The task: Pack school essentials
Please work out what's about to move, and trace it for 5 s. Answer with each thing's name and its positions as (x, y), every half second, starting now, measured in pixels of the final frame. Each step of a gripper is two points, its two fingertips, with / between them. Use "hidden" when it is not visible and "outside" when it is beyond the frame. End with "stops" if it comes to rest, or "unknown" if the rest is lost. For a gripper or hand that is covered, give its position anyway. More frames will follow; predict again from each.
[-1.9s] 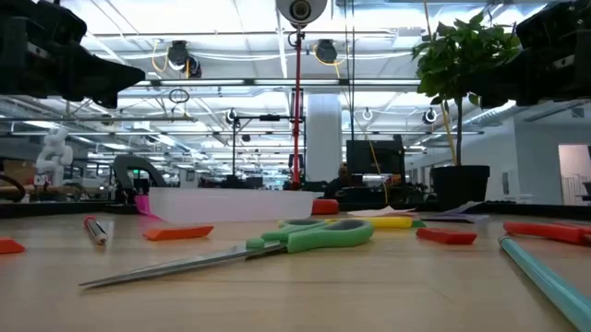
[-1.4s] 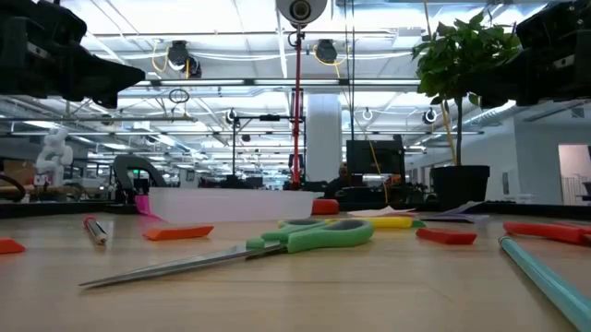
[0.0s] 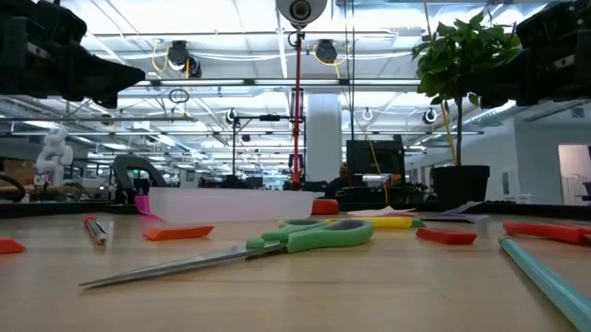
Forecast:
robot's left gripper: (143, 75)/(141, 73) (143, 75)/(141, 73) (144, 75)/(142, 73) (144, 75)/(142, 73) (141, 48)/(139, 45) outside outside outside outside outside (186, 17)/(185, 14)
robot's right gripper: (457, 99)/(457, 99) (457, 99)/(457, 99) (457, 99)/(457, 99) (457, 99)/(457, 99) (457, 99)/(457, 99) (457, 99)/(457, 99) (457, 99)/(457, 99) (452, 84)/(452, 84) (429, 18)/(429, 18) (406, 22)/(406, 22) (401, 50)/(401, 50)

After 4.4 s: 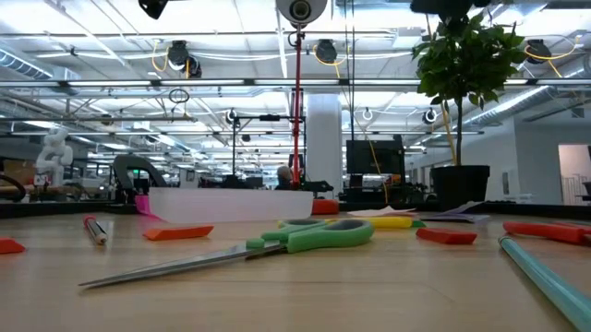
black pencil with pink eraser cap: (95, 230) (95, 230) (95, 230) (95, 230) (95, 230) (95, 230) (97, 224) (107, 198) (114, 181) (110, 203) (106, 225)
robot's left gripper: outside (187, 16)/(186, 14) (160, 58)/(158, 55) (118, 95)/(109, 87) (86, 167)/(39, 162) (95, 191)/(54, 197) (107, 226)/(75, 234) (90, 235)/(83, 237) (133, 144)/(131, 144) (224, 67)/(224, 67) (156, 118)/(151, 118)
robot's right gripper: (409, 13)/(409, 13) (400, 46)/(400, 46) (402, 54)/(402, 54) (399, 50)/(399, 50) (399, 50)/(399, 50) (399, 49)/(399, 49) (399, 49)/(399, 49) (399, 49)/(399, 49) (388, 48)/(388, 48) (361, 57)/(361, 57) (369, 69)/(369, 69)

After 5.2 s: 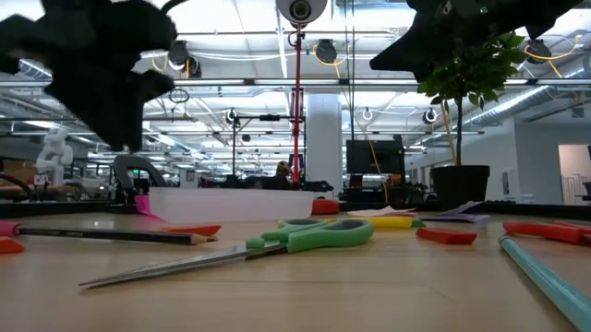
black pencil with pink eraser cap: (104, 234) (111, 234) (114, 233) (114, 233) (116, 233) (117, 232) (132, 213) (198, 153) (237, 120) (246, 120) (238, 142)
robot's left gripper: (135, 152)/(117, 152) (116, 168)/(81, 166) (113, 200)/(77, 201) (97, 230)/(63, 234) (77, 239)/(69, 241) (81, 234)/(74, 235) (86, 213)/(79, 214) (173, 144)/(169, 144) (220, 116)/(218, 117) (232, 117)/(232, 118) (223, 146)/(224, 146)

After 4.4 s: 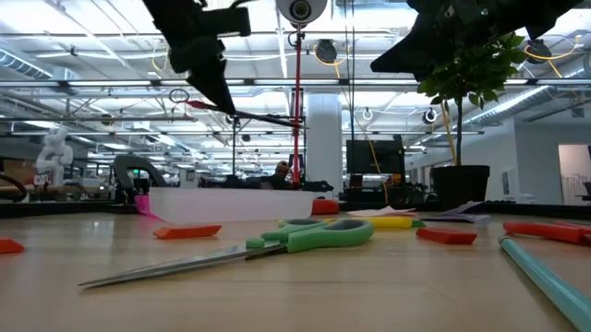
black pencil with pink eraser cap: (248, 115) (239, 137) (231, 160) (223, 182) (223, 189) (231, 209) (240, 212) stops
yellow pen: (346, 222) (346, 222) (346, 222) (346, 222) (346, 222) (346, 222) (346, 222) (346, 222) (346, 222) (346, 222) (345, 210)
robot's left gripper: (234, 114)/(234, 115) (223, 141)/(224, 142) (223, 164)/(224, 164) (213, 181)/(215, 181) (210, 184)/(212, 184) (209, 185)/(212, 185) (219, 178)/(223, 179) (226, 174)/(229, 174) (226, 174)/(230, 174) (230, 171)/(233, 171) (230, 170)/(234, 170)
robot's right gripper: (370, 70)/(370, 70) (371, 72)/(371, 72) (371, 72)/(371, 72) (371, 72)/(371, 72) (371, 72)/(371, 72) (371, 71)/(371, 71) (371, 72)/(371, 72) (374, 75)/(372, 79) (364, 125)/(360, 128) (356, 180)/(348, 181) (356, 222)/(345, 221)

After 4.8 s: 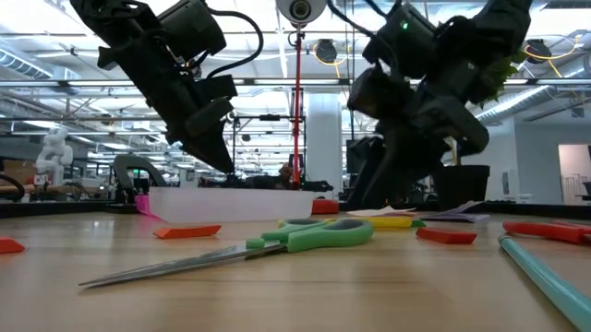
yellow pen: (346, 222) (344, 193) (342, 163) (341, 125) (344, 56) (343, 4) (339, 3) (337, 2) (336, 2) (336, 3) (321, 12)
robot's left gripper: (230, 171)/(234, 171) (231, 170)/(235, 170) (232, 169)/(236, 169) (247, 156)/(250, 155) (276, 118)/(279, 115) (296, 65)/(296, 60) (302, 37)/(301, 26) (325, 40)/(335, 13) (353, 29)/(364, 7) (357, 32)/(360, 26) (355, 41)/(358, 36)
robot's right gripper: (358, 209)/(347, 210) (356, 231)/(349, 230) (353, 226)/(349, 226) (349, 122)/(346, 124) (348, 45)/(345, 49) (341, 11)/(338, 15) (332, 0)/(329, 5) outside outside/(329, 3) outside/(329, 4) outside/(333, 10)

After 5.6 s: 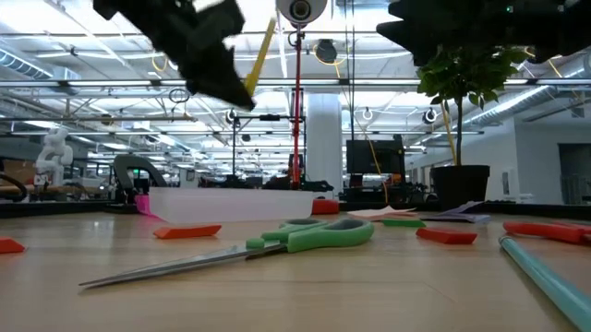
yellow pen: (260, 61) (235, 154) (217, 177) (215, 180) hidden hidden hidden hidden hidden hidden hidden
robot's left gripper: (251, 111)/(252, 110) (209, 186)/(211, 186) (186, 202)/(189, 202) (186, 202)/(188, 202) (187, 202)/(189, 202) (187, 202)/(190, 202) (190, 200)/(196, 201) (215, 176)/(220, 175) (232, 167)/(237, 165) (248, 153)/(252, 150) (255, 128)/(256, 125)
robot's right gripper: (386, 13)/(376, 30) (368, 52)/(368, 65) (361, 66)/(361, 76) (361, 66)/(361, 77) (361, 66)/(361, 76) (361, 66)/(361, 76) (361, 66)/(361, 76) (361, 66)/(361, 77) (361, 67)/(361, 78) (368, 65)/(362, 77) (439, 74)/(429, 106)

